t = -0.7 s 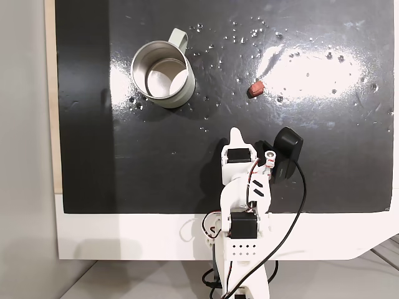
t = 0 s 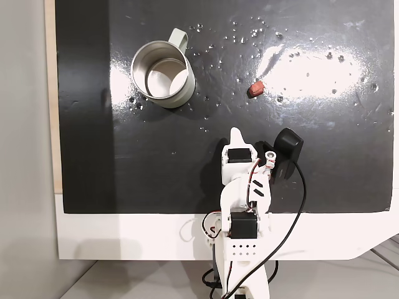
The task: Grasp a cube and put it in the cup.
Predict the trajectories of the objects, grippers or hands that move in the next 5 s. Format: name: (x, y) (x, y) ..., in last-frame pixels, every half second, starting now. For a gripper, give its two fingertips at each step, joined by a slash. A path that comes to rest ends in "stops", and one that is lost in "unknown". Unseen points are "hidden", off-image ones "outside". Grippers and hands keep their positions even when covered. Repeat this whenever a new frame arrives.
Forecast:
gripper: (242, 131)/(242, 131) (251, 126)/(251, 126) (270, 91)/(270, 91) (264, 95)/(264, 95) (266, 94)/(261, 79) (264, 102)/(257, 77) (267, 103)/(261, 83) (266, 99)/(262, 86) (266, 98)/(264, 92) (269, 96)/(267, 88) (263, 87)/(260, 78)

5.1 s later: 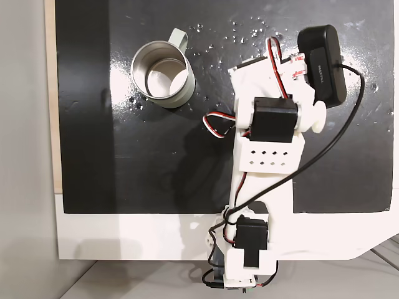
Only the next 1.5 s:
gripper: (257, 81)/(255, 72) (194, 65)/(191, 57) (170, 68)/(167, 60) (173, 72)/(160, 47)

